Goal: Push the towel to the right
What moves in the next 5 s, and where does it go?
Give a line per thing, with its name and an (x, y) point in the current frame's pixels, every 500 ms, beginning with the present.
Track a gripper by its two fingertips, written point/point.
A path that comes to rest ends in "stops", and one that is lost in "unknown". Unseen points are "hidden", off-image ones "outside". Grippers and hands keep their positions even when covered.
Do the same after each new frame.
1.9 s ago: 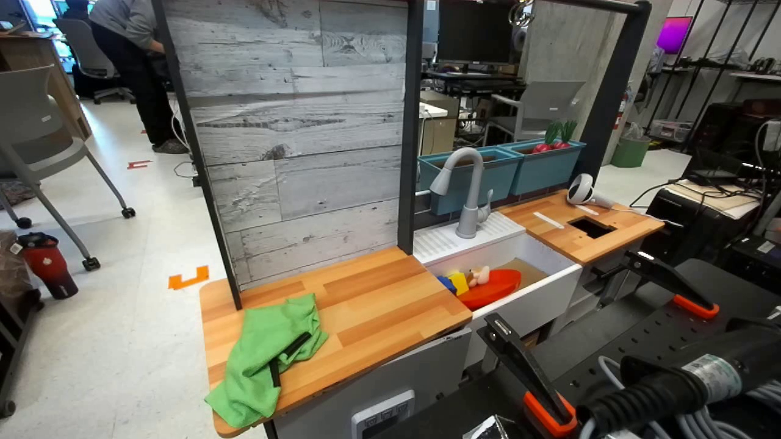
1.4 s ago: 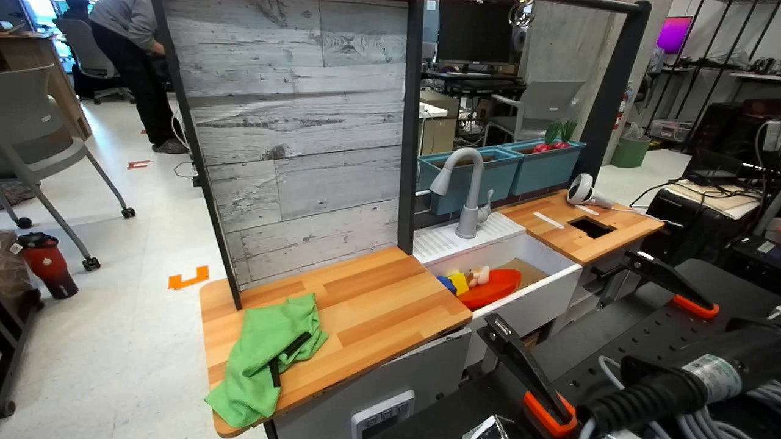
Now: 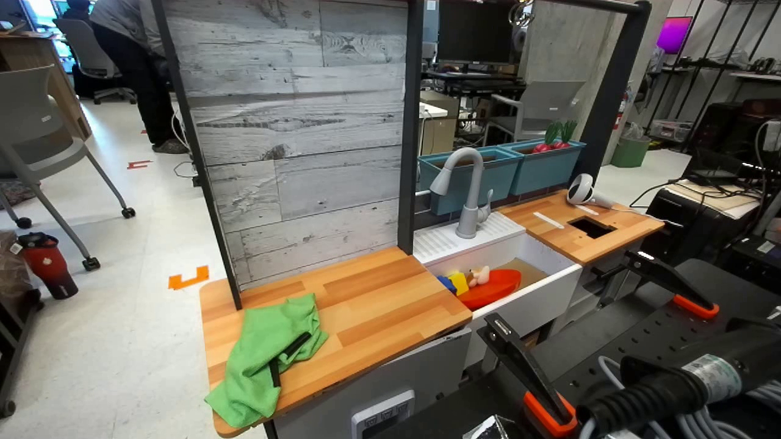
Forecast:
gripper: outside outside outside outside (659, 14)/(596, 6) (533, 124)/(468, 141) (515, 139)/(451, 157) (450, 161)/(386, 181) (358, 224)/(291, 251) (303, 279)/(237, 309) (297, 313)/(236, 346)

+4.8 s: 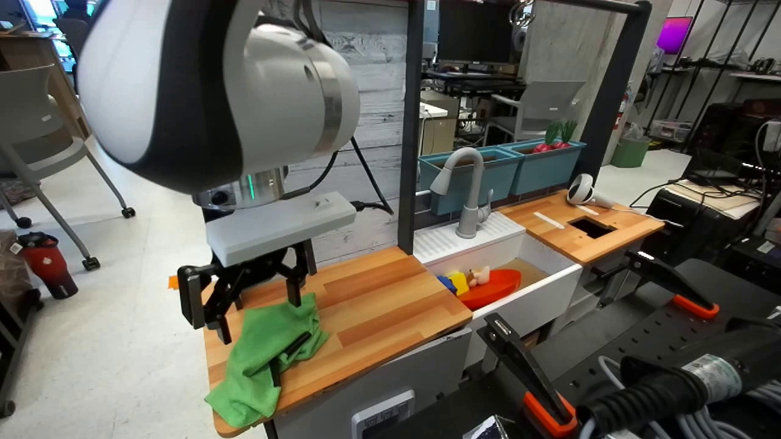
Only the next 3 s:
green towel: (267, 356) (269, 357) (275, 353) (303, 335) (340, 316) (363, 307) (382, 300)
gripper: (293, 303)/(230, 337) (300, 324)/(243, 358) (312, 328)/(261, 361) (335, 314)/(289, 344) (378, 303)/(335, 325) (409, 297)/(367, 314) (407, 270)/(361, 283)

